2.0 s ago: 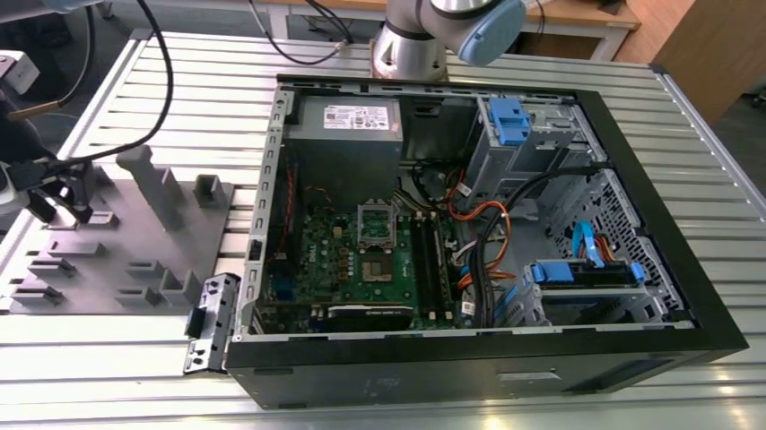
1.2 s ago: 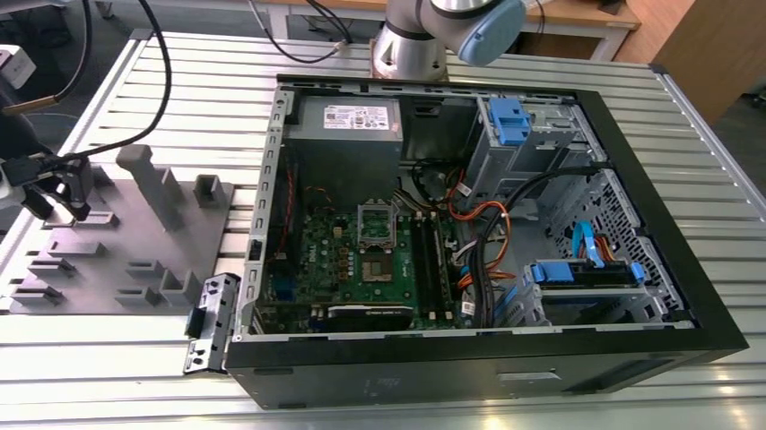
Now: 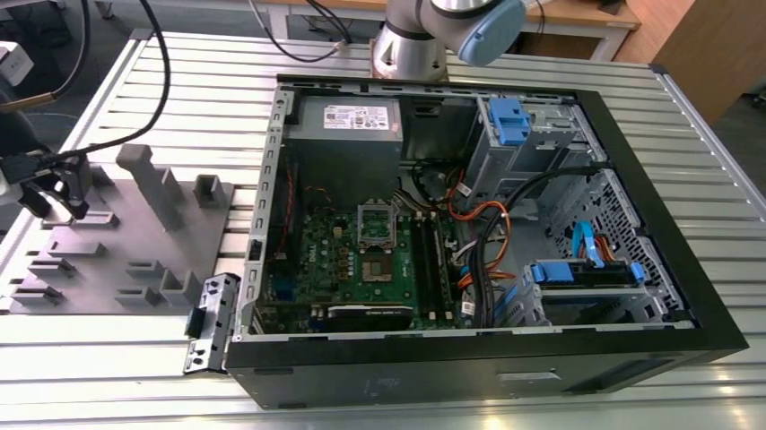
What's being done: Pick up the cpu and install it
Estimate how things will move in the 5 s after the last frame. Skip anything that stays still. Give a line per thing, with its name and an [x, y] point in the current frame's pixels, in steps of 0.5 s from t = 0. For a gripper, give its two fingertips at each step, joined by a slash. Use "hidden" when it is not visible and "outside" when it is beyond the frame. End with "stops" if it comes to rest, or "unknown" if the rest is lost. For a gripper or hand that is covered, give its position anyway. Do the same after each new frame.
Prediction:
square silver CPU chip: [59, 215] [54, 210] [48, 204] [38, 195] [27, 184] [16, 171] [0, 155] [0, 146] [0, 140] stops
gripper: [88, 225]/[56, 225] [85, 221]/[52, 221] [79, 216]/[46, 216] [72, 208]/[38, 208] [62, 198]/[26, 197] [49, 185]/[12, 185] [36, 171]/outside [22, 158]/outside [18, 153]/outside [19, 153]/outside [25, 153]/outside

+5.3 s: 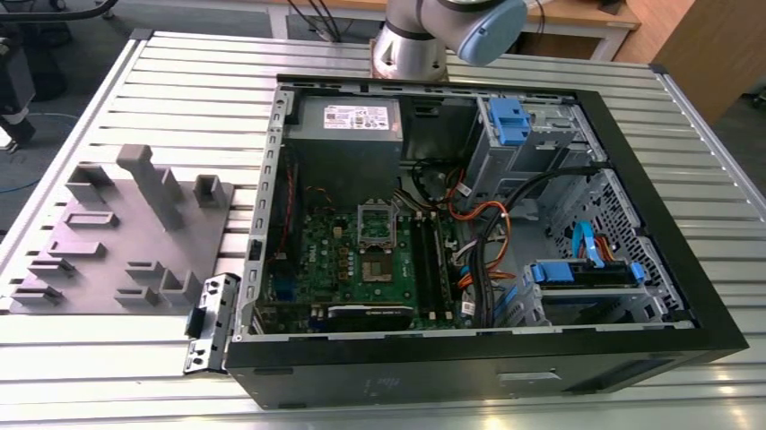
square silver CPU chip: [0, 139] [4, 139] [11, 139] [20, 139] [28, 139] [36, 139] [43, 139] [51, 140] stops
gripper: [30, 153]/outside [38, 153]/outside [44, 153]/[3, 152] [55, 153]/[14, 152] [64, 153]/[23, 153] [73, 153]/[33, 153] [80, 153]/[40, 153] stops

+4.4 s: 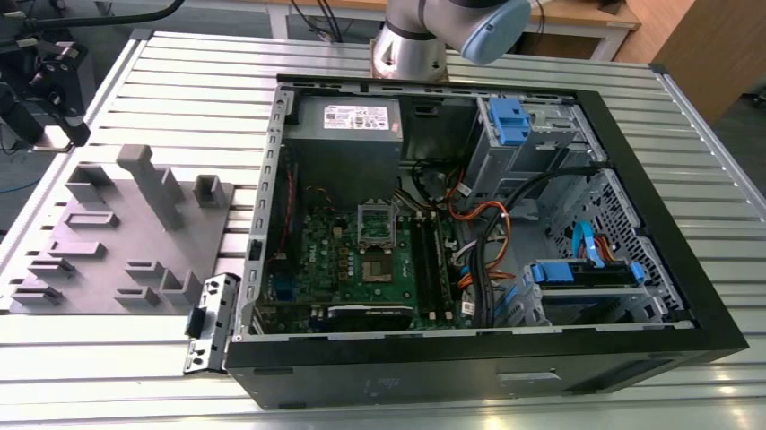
square silver CPU chip: [53, 140] [54, 140] [55, 140] [56, 140] [60, 140] [72, 140] [84, 140] [96, 141] [108, 142] [120, 142] [132, 142]
gripper: [85, 153]/[45, 152] [85, 153]/[44, 152] [85, 152]/[45, 152] [87, 153]/[46, 152] [92, 153]/[51, 152] [97, 153]/[57, 152] [109, 153]/[69, 152] [122, 153]/[82, 152] [136, 153]/[96, 152] [149, 153]/[109, 153] [161, 153]/[121, 153]

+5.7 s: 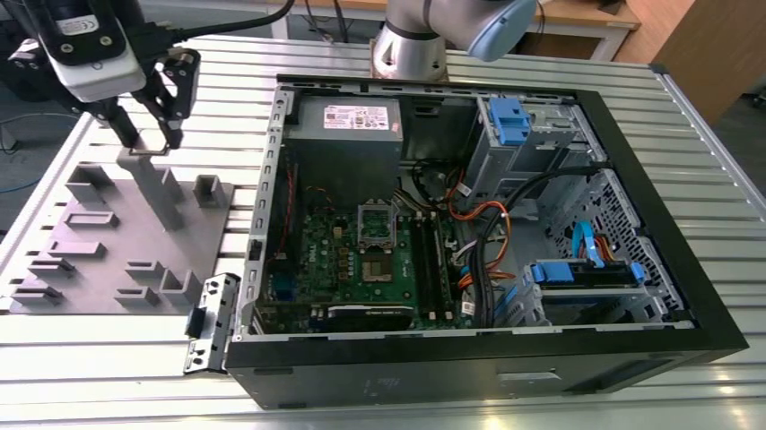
square silver CPU chip: [151, 143] [164, 144] [176, 144] [190, 145] [206, 145] [221, 145] [235, 146] [248, 146] [265, 146] [280, 146] [299, 147]
gripper: [179, 154]/[140, 153] [190, 154]/[151, 153] [203, 154]/[164, 153] [217, 154]/[178, 153] [231, 154]/[192, 154] [244, 154]/[206, 154] [258, 154]/[220, 154] [272, 155]/[234, 154] [287, 155]/[249, 154] [304, 155]/[267, 154] [322, 155]/[285, 154]

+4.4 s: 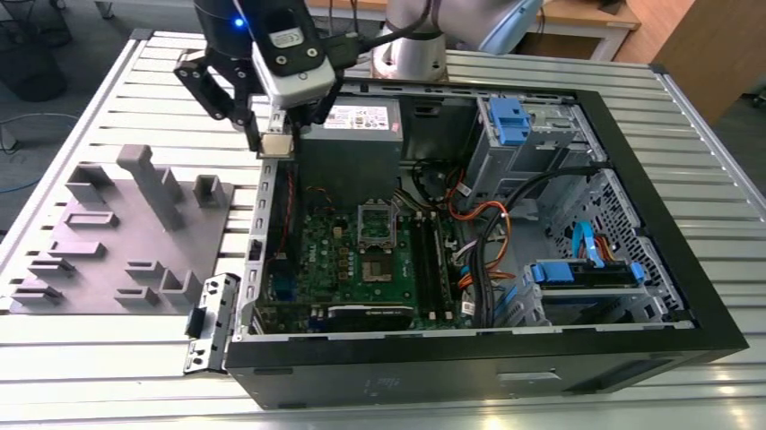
square silver CPU chip: [276, 146] [295, 147] [315, 148] [334, 149] [352, 150] [370, 150] [388, 151] [394, 155] [392, 159] [390, 164] [388, 169]
gripper: [300, 155]/[263, 154] [318, 155]/[281, 154] [339, 155]/[302, 155] [360, 156]/[324, 155] [378, 156]/[342, 155] [396, 156]/[360, 156] [412, 157]/[377, 156] [416, 157]/[380, 156] [415, 159]/[380, 158] [412, 165]/[377, 164] [409, 171]/[375, 171]

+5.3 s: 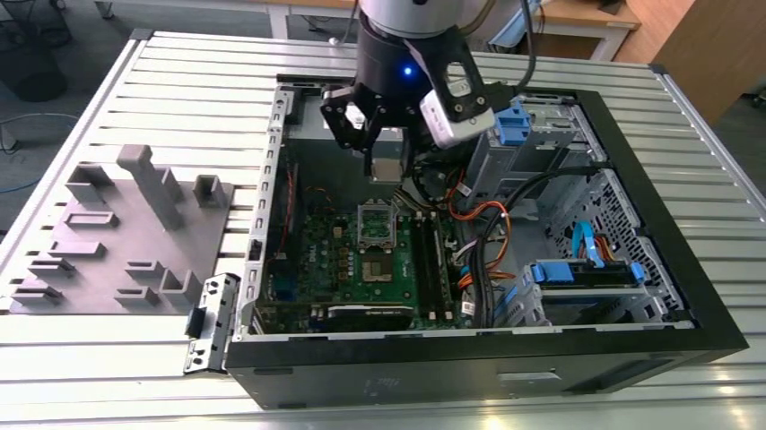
square silver CPU chip: [387, 172] [386, 176] [385, 179] [384, 183] [383, 187] [383, 189] [382, 190] [382, 191] [382, 194] [381, 200] [381, 203]
gripper: [408, 175]/[373, 175] [405, 182]/[372, 181] [404, 189]/[371, 188] [404, 190]/[371, 190] [404, 191]/[371, 191] [403, 193]/[371, 193] [403, 193]/[371, 193] [403, 194]/[371, 194] [403, 199]/[371, 199] [402, 204]/[370, 204] [401, 210]/[370, 210]

